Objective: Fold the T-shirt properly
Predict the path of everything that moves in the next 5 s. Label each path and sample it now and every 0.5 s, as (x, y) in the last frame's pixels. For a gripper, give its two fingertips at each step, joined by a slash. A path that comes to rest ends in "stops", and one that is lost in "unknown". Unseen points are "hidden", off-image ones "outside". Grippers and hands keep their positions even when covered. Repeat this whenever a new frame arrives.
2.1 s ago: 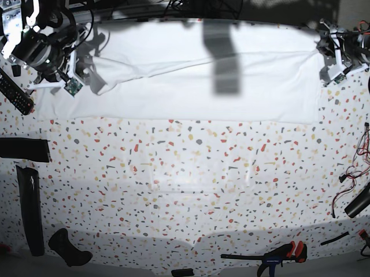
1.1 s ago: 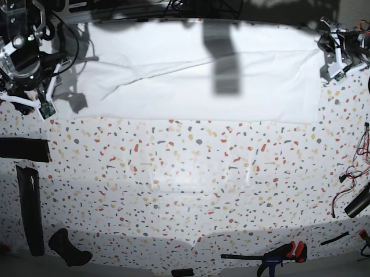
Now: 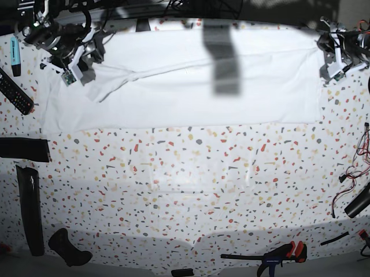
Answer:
white T-shirt: (180, 77) (180, 75) (180, 75) (180, 77) (178, 102) (194, 127) (205, 127) (219, 127) (229, 126) (225, 127) (219, 127)
robot's left gripper: (319, 44)/(317, 42) (319, 45)/(317, 43) (306, 64)/(305, 61) (275, 76)/(272, 74) (280, 103)/(279, 102) (309, 116)/(308, 116) (323, 114)/(315, 113) (357, 123)/(344, 122) (348, 131)/(335, 130) (341, 137)/(329, 135) (346, 138)/(333, 136)
robot's right gripper: (104, 52)/(92, 61) (125, 65)/(112, 79) (123, 82)/(108, 91) (121, 81)/(107, 88) (118, 112)/(104, 118) (151, 131)/(138, 139) (152, 128)/(139, 136) (148, 158)/(133, 167) (175, 151)/(161, 161) (164, 111)/(150, 122) (136, 113)/(121, 124)

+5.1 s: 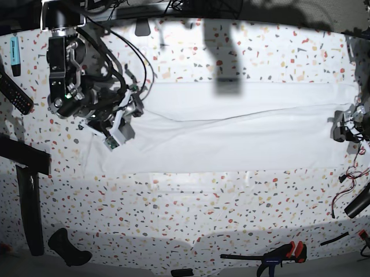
white T-shirt: (218, 127) (212, 127) (212, 127) (212, 127) (212, 127) (212, 127) (212, 127) (212, 127) (203, 128) (185, 130) (169, 133)
robot's left gripper: (346, 138)/(333, 136) outside/(357, 144) (363, 129)/(351, 130) (349, 128)/(339, 131) (342, 127)/(332, 129) (345, 127)/(336, 128) (335, 123)/(326, 125) (333, 124)/(327, 125) (329, 127)/(327, 128) (276, 138)/(274, 138) (248, 155)/(246, 154)
robot's right gripper: (134, 114)/(119, 124) (134, 137)/(118, 150) (137, 87)/(122, 104) (149, 47)/(134, 67) (149, 47)/(134, 67) (149, 47)/(134, 67) (149, 47)/(134, 67) (149, 47)/(134, 67) (152, 45)/(138, 66) (161, 41)/(147, 63) (161, 42)/(147, 63)

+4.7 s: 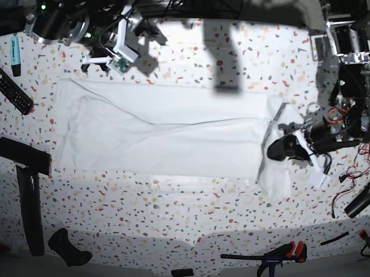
white T-shirt: (175, 132) (166, 134) (162, 134) (157, 132) (154, 132) stops
robot's left gripper: (270, 151)/(268, 150) (233, 154)/(230, 153) (220, 149)/(217, 148) (208, 153)/(201, 151) (171, 146)/(157, 137) (187, 156)/(170, 145) (190, 156)/(168, 142) (190, 155)/(168, 141) stops
robot's right gripper: (161, 42)/(147, 63) (162, 42)/(148, 63) (162, 42)/(148, 63) (162, 42)/(148, 63) (162, 43)/(148, 64) (92, 118)/(68, 128) (71, 134)/(43, 139) (66, 137)/(38, 142) (54, 130)/(36, 128) (55, 130)/(42, 125) (85, 132)/(71, 129)

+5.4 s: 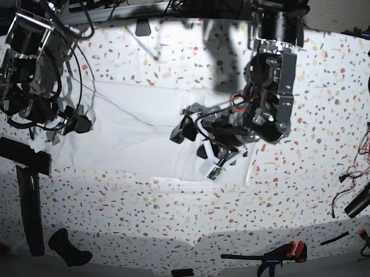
white T-shirt: (154, 132) (155, 130) (162, 139) (188, 141) (208, 142) (215, 143) (216, 143) (220, 144) (222, 145) (222, 145) (222, 141)
robot's left gripper: (194, 151)/(172, 136) (235, 156)/(213, 142) (239, 146)/(216, 133) (238, 144)/(216, 132) (239, 142)/(217, 129) (247, 148)/(225, 132) (297, 155)/(273, 141) (298, 153)/(275, 140) (306, 160)/(282, 148) (247, 147)/(221, 129) (266, 117)/(243, 106)
robot's right gripper: (88, 127)/(73, 125) (85, 123)/(83, 123) (88, 161)/(87, 160) (136, 176)/(135, 177) (210, 179)/(208, 180) (227, 173)/(225, 174) (236, 169)/(234, 171) (261, 183)/(253, 187) (257, 198)/(248, 202) (207, 225)/(195, 230) (199, 189)/(189, 192)

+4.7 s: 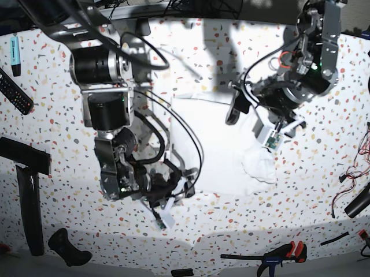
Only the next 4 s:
white T-shirt: (222, 145) (222, 139) (221, 133) (217, 126) stops
robot's left gripper: (252, 135)/(227, 121) (269, 123)/(246, 112) (264, 136)/(242, 122) (259, 136)/(237, 122) (275, 178)/(249, 161) (320, 104)/(297, 93) (312, 9)/outside outside outside
robot's right gripper: (201, 208)/(190, 212) (196, 172)/(187, 175) (191, 111)/(182, 118) (195, 94)/(185, 101) (179, 117)/(167, 127) (122, 78)/(109, 86) outside outside outside

